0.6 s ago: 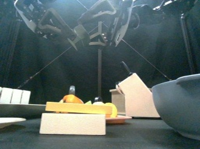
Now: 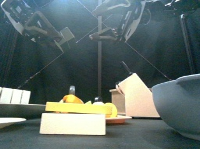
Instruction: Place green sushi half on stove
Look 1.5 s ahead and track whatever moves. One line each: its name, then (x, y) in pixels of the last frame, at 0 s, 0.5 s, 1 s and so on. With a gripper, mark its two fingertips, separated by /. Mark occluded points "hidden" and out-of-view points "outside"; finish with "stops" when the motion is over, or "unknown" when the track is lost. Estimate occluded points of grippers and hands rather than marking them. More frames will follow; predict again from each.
green sushi half: (64, 39) (51, 65) (26, 84) (28, 89)
left gripper: (62, 38)/(57, 48) (50, 62)/(43, 69) (25, 84)/(19, 86) (26, 89)/(20, 90)
right gripper: (93, 14)/(89, 37) (100, 10)/(96, 35) stops

